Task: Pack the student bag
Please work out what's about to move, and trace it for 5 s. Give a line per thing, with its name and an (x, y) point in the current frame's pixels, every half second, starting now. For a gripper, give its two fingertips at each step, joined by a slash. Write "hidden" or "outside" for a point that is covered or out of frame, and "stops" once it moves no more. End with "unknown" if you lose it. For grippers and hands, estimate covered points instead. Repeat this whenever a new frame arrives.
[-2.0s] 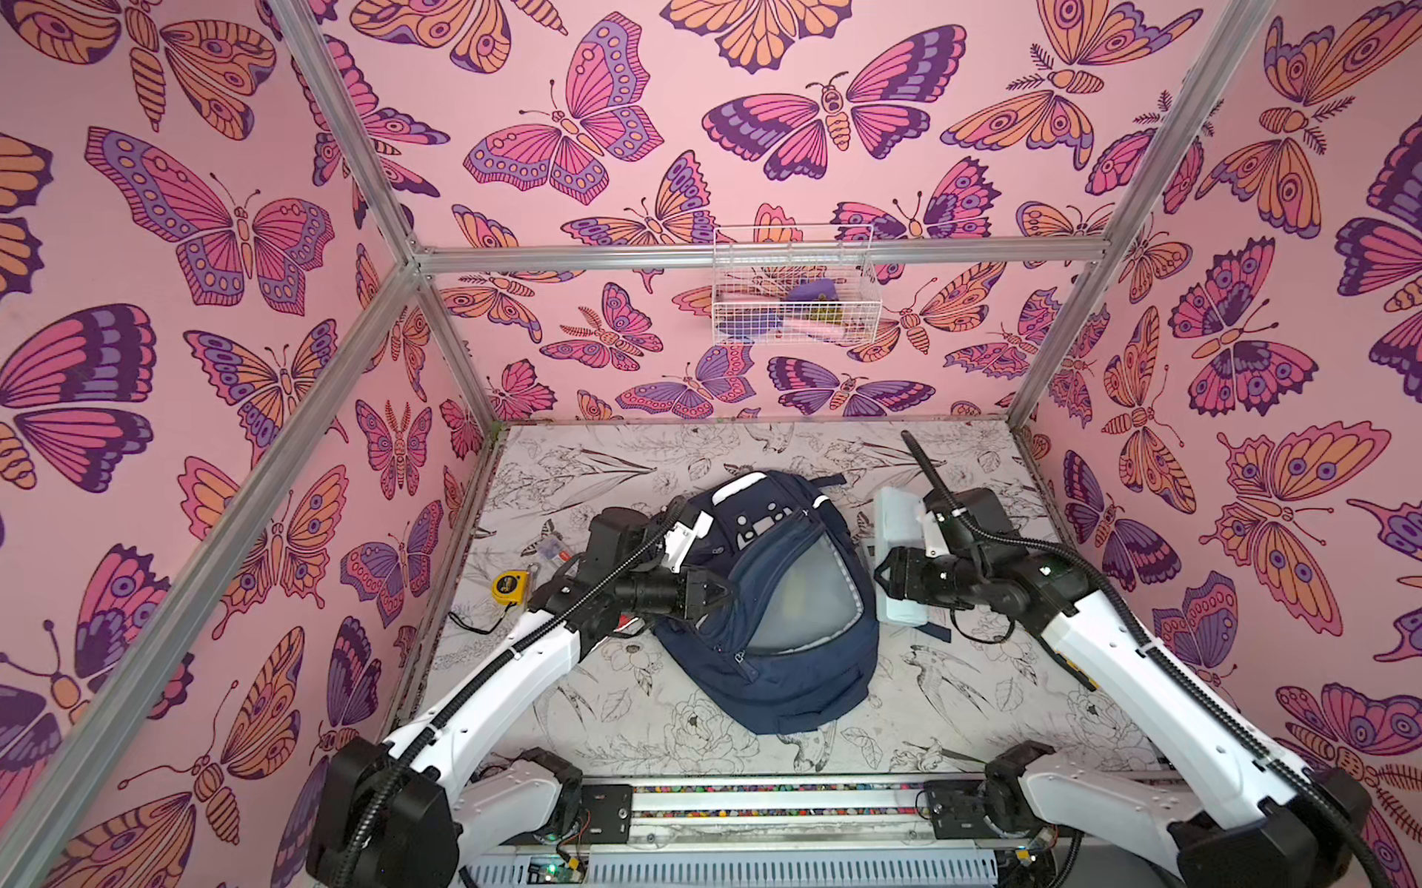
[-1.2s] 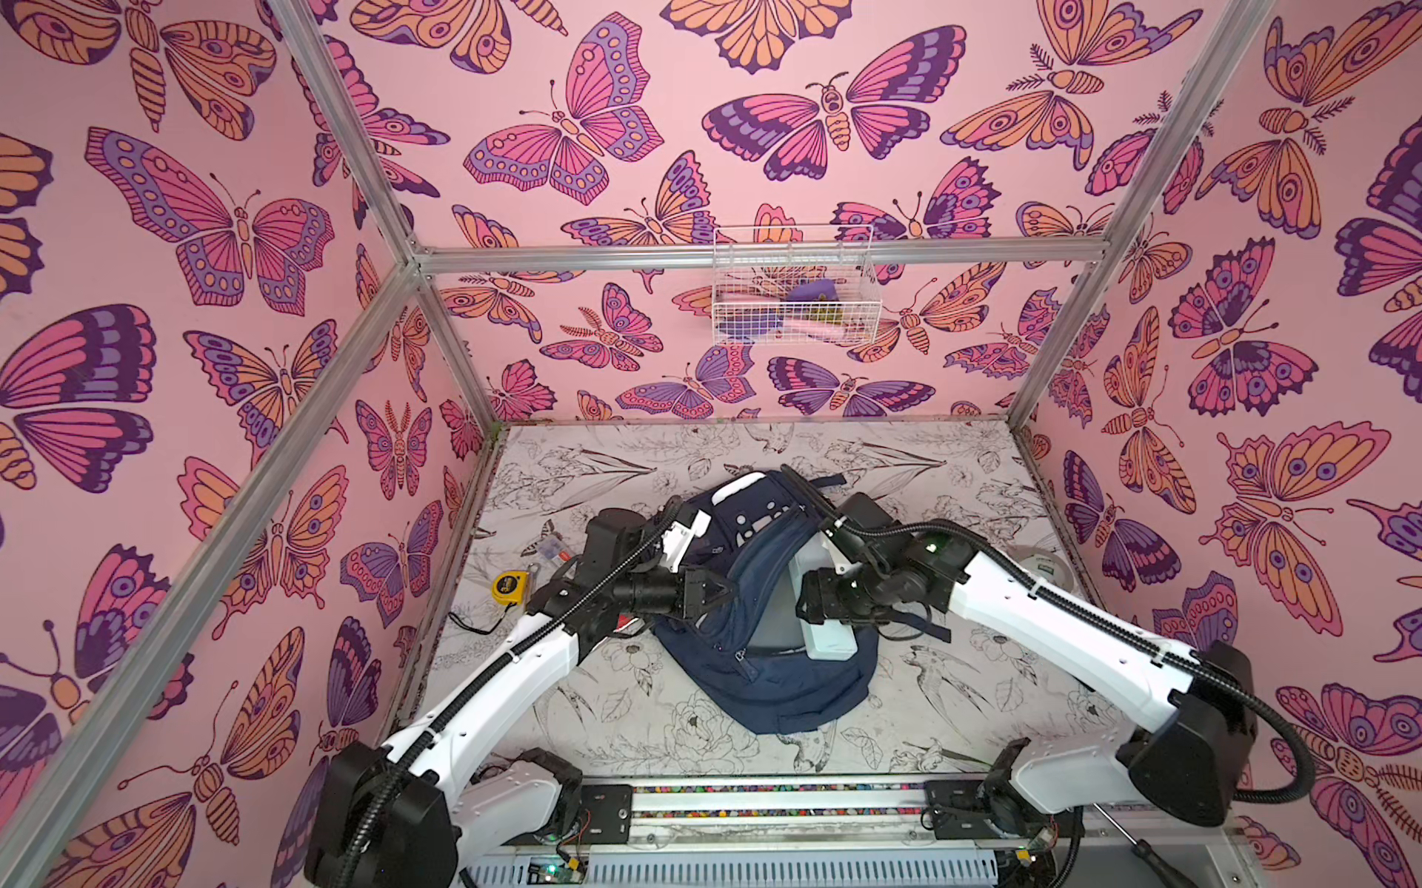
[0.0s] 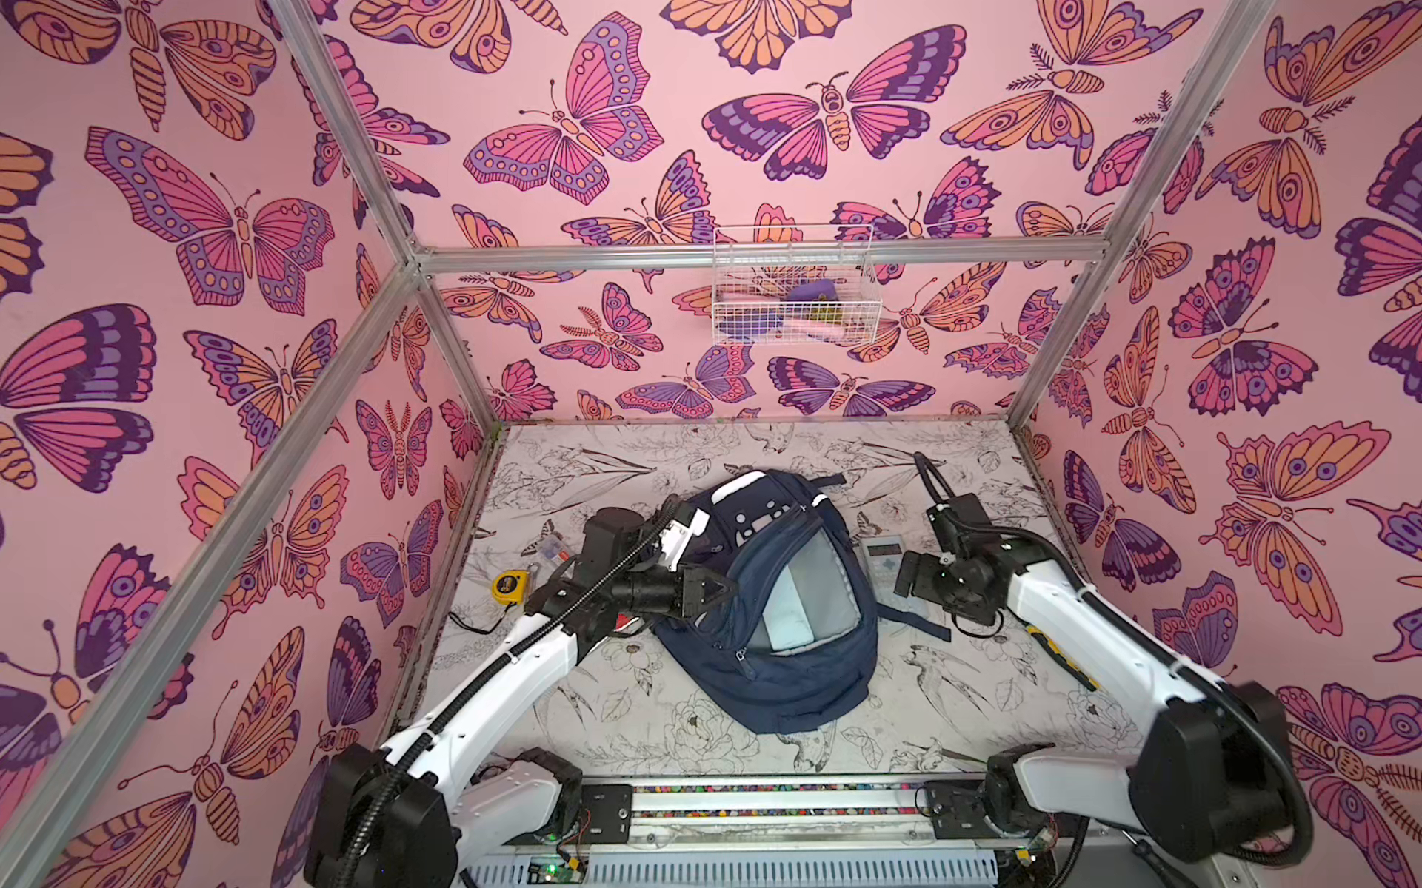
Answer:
light blue calculator: (891, 575) (891, 575) (898, 575) (904, 577) (910, 579) (924, 593) (931, 599) (931, 600) (931, 601) (931, 595) (929, 580)
robot's right gripper: (900, 585)/(957, 605) (872, 600)/(925, 609) (881, 602)/(927, 609) (889, 600)/(940, 609) (891, 595)/(937, 603) (914, 573)/(959, 581) (902, 590)/(958, 592) (907, 577)/(966, 586) (904, 588)/(953, 603) (915, 593)/(961, 608) (933, 562)/(986, 575)

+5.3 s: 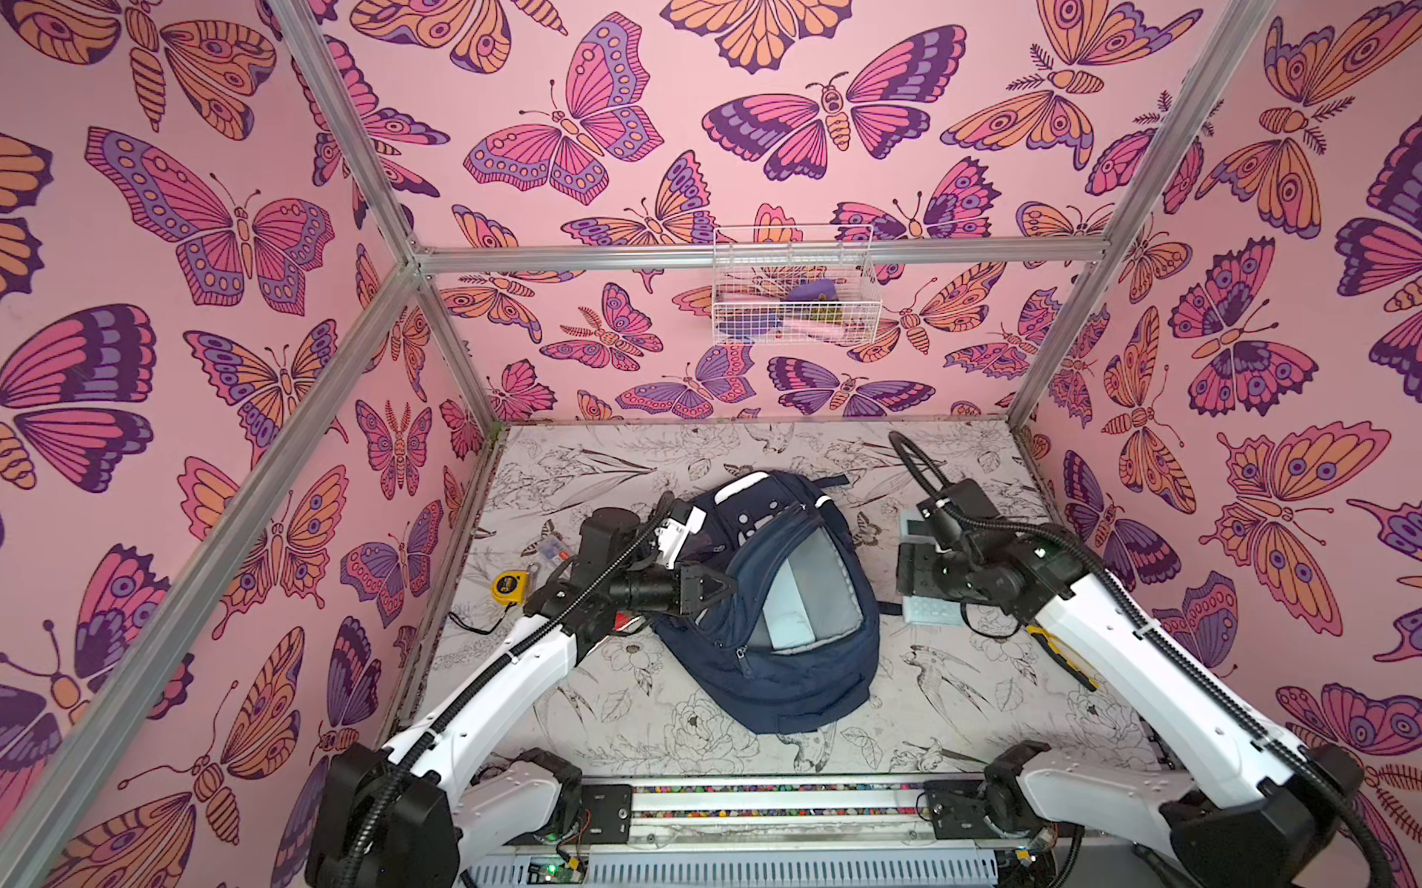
light blue calculator: (929, 571) (843, 610) (813, 593) (801, 592) hidden hidden hidden hidden hidden hidden hidden
robot's left gripper: (735, 585)/(736, 586) (735, 585)/(736, 585) (733, 581)/(734, 581) (733, 581)/(734, 581) (743, 592)/(748, 592) (687, 632)/(709, 628) (700, 657)/(716, 641) stops
robot's right gripper: (898, 573)/(953, 580) (813, 620)/(864, 618) (777, 589)/(836, 587) (810, 623)/(831, 622) (778, 641)/(827, 624) (785, 643)/(819, 633) (778, 663)/(785, 660) (747, 704)/(773, 686) (744, 704)/(766, 690) (747, 698)/(762, 689) (753, 692)/(760, 688)

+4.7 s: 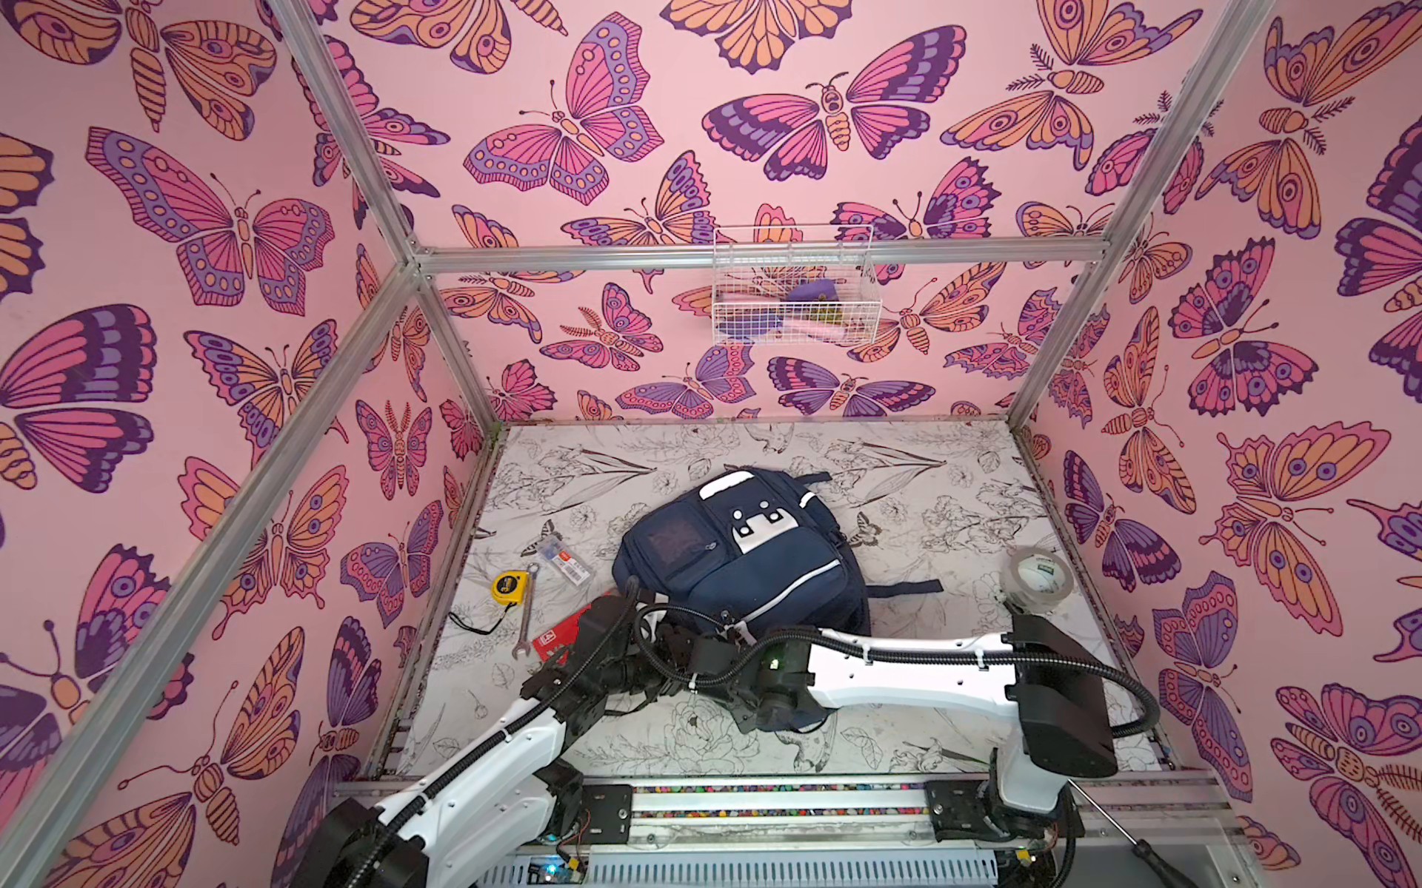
robot's right gripper: (753, 694)/(761, 689) (755, 689)/(762, 685) (761, 690)/(767, 686) (759, 687)/(765, 683) (754, 689)/(767, 681) (750, 697)/(772, 691) (745, 697)/(758, 694) (741, 703)/(751, 700) (744, 694)/(747, 694) (755, 691)/(758, 690) (781, 686)/(783, 685)

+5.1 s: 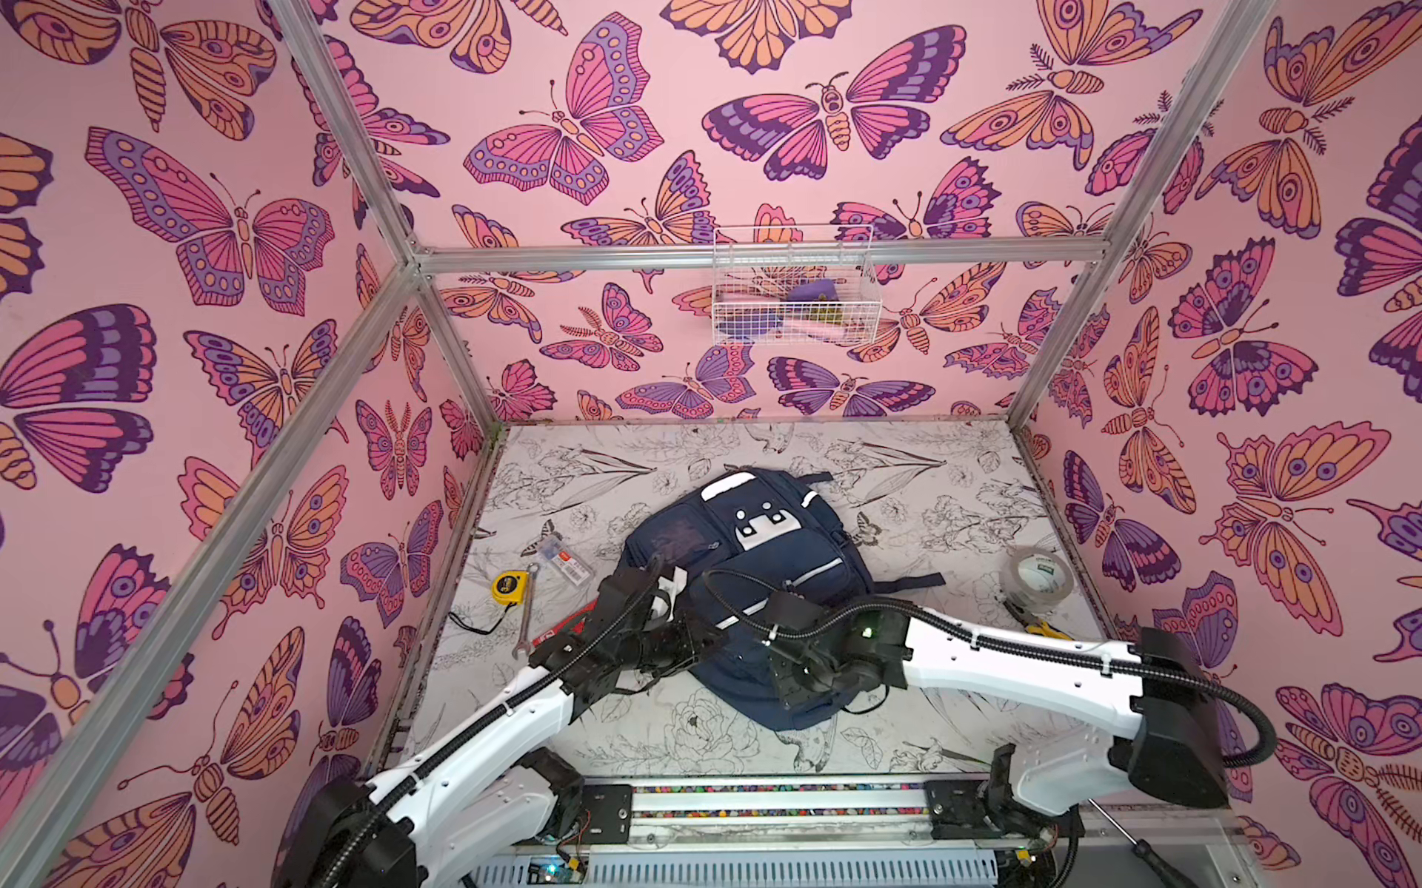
robot's left gripper: (722, 639)/(724, 637) (714, 626)/(727, 617) (698, 664)/(721, 643) (710, 660)/(721, 649) (711, 646)/(712, 645) (698, 632)/(699, 631) (665, 602)/(670, 595) (669, 632)/(689, 610) (705, 643)/(723, 622) (719, 632)/(720, 630) (699, 634)/(700, 632)
robot's right gripper: (789, 679)/(791, 678) (799, 659)/(802, 658) (755, 675)/(757, 674) (747, 684)/(749, 682) (767, 675)/(769, 674) (810, 643)/(813, 643) (768, 655)/(770, 654) (750, 662)/(752, 662) (740, 664)/(743, 664) (755, 662)/(757, 661) (828, 635)/(829, 635)

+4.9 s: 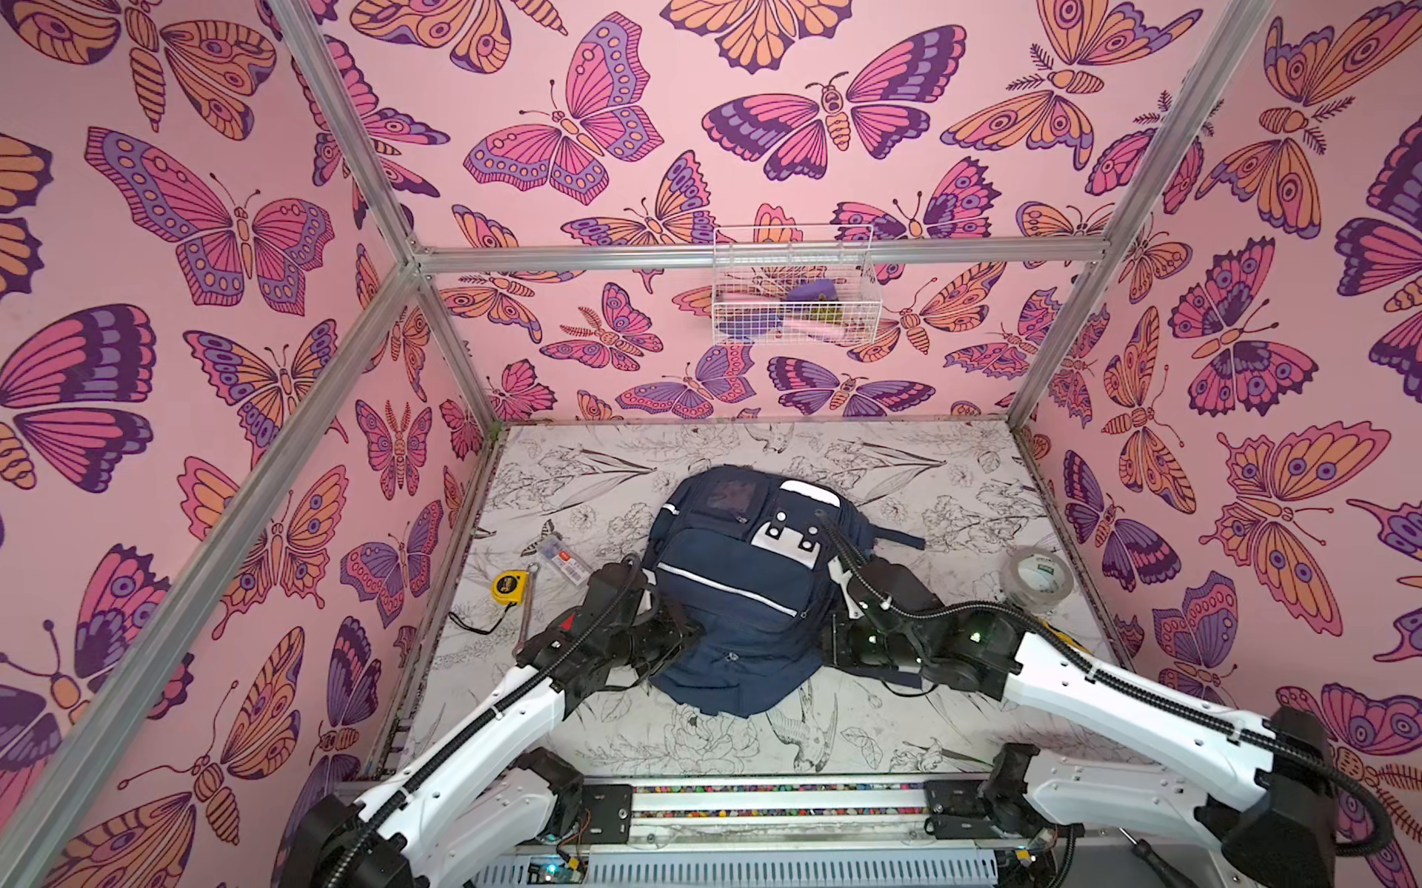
navy blue backpack: (753, 586) (753, 586) (771, 584) (793, 584) (800, 581) (798, 580) (787, 582) (773, 583) (752, 579) (748, 584) (742, 584)
robot's left gripper: (701, 632)/(702, 631) (699, 633)/(701, 632) (736, 612)/(738, 611) (764, 607)/(765, 606) (763, 604)/(764, 602) (761, 604)/(762, 603) (722, 615)/(724, 613) (721, 620)/(723, 619) (708, 618)/(709, 617) (670, 611)/(672, 609) (673, 621)/(674, 619)
robot's right gripper: (811, 639)/(811, 639) (815, 642)/(846, 642) (778, 656)/(808, 651) (778, 643)/(801, 641) (785, 633)/(800, 632) (795, 635)/(799, 635) (825, 658)/(829, 658) (846, 618)/(849, 618) (831, 610)/(834, 609) stops

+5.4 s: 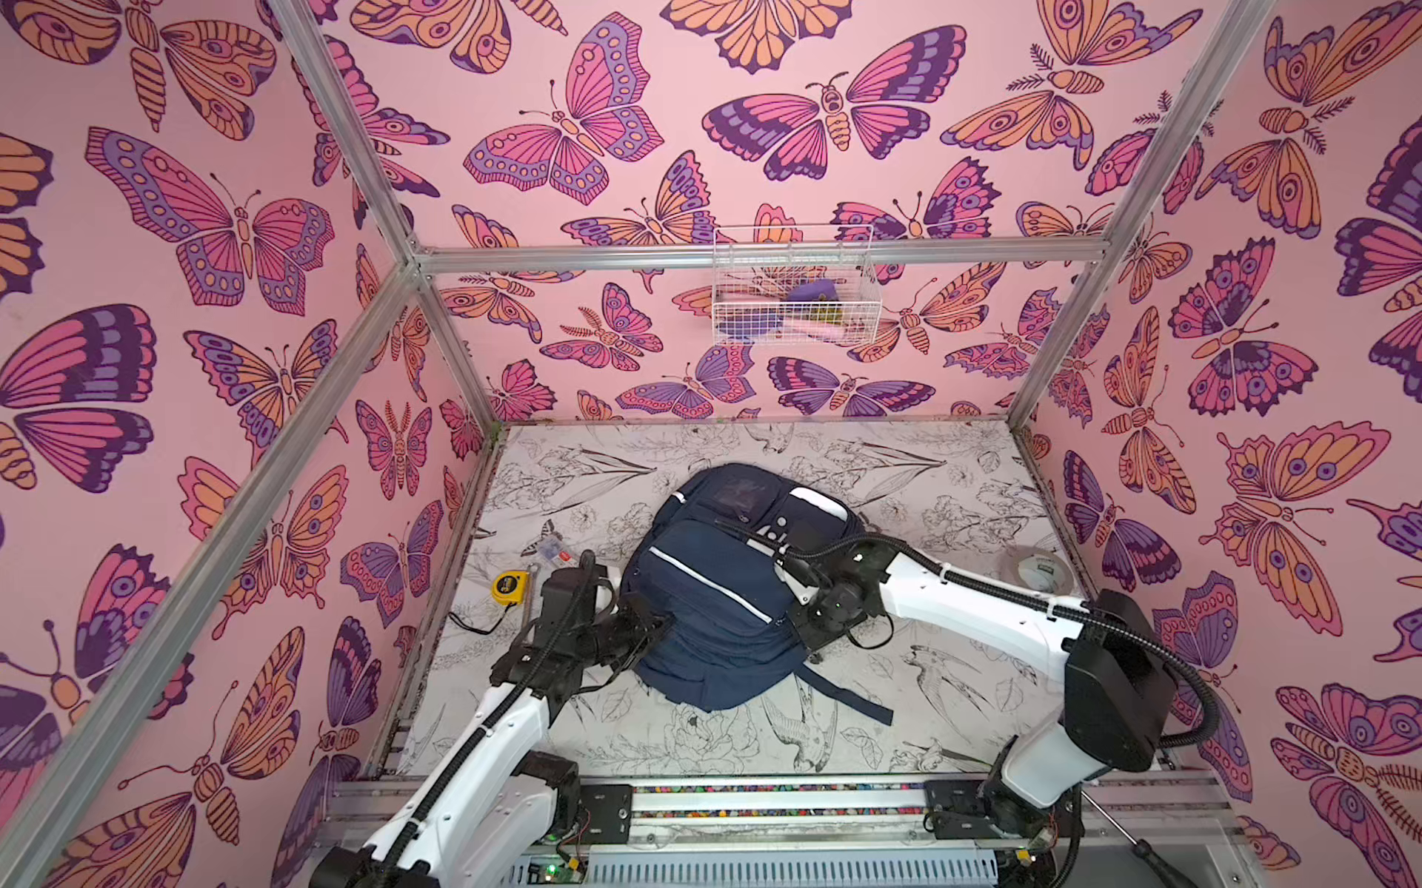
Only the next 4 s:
robot's left gripper: (671, 619)/(672, 617) (675, 622)/(677, 620) (680, 625)/(681, 624) (663, 594)/(689, 573) (683, 605)/(702, 585) (699, 595)/(700, 593) stops
robot's right gripper: (807, 636)/(810, 634) (830, 608)/(833, 607) (843, 606)/(877, 597) (796, 614)/(828, 611) (776, 618)/(811, 616) (781, 607)/(811, 606) (781, 610)/(806, 610) (773, 640)/(793, 635) (778, 653)/(790, 649)

